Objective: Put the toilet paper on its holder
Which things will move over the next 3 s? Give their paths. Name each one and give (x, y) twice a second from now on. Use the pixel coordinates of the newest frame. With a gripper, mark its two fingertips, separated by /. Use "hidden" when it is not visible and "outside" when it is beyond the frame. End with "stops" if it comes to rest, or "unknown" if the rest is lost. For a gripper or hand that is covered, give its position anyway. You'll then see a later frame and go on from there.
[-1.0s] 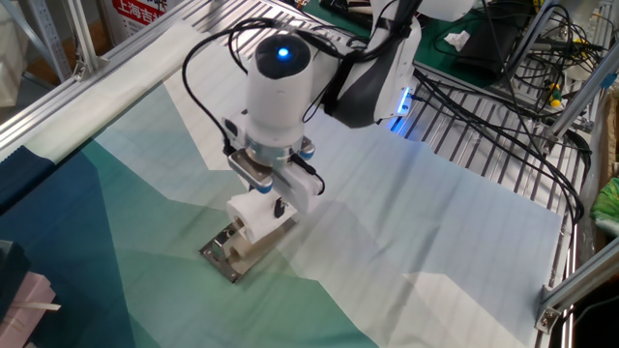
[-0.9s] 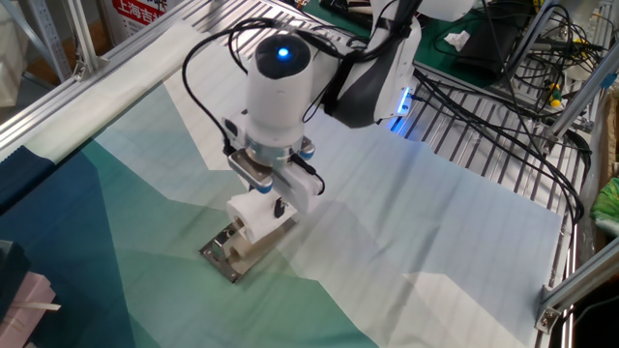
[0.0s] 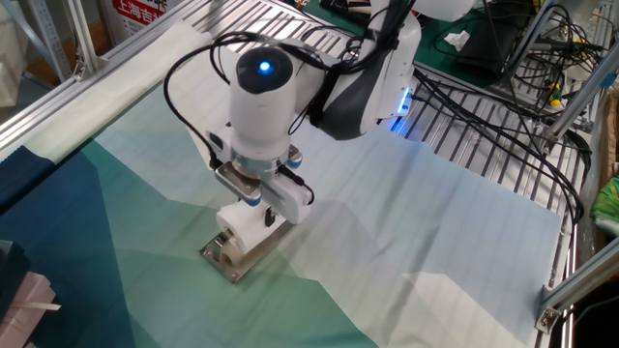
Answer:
gripper: (245, 205)/(268, 222) (244, 207)/(266, 225) (244, 207)/(266, 225) (239, 203)/(272, 229) (245, 192)/(278, 219) (267, 169)/(300, 196) (289, 161)/(322, 187)

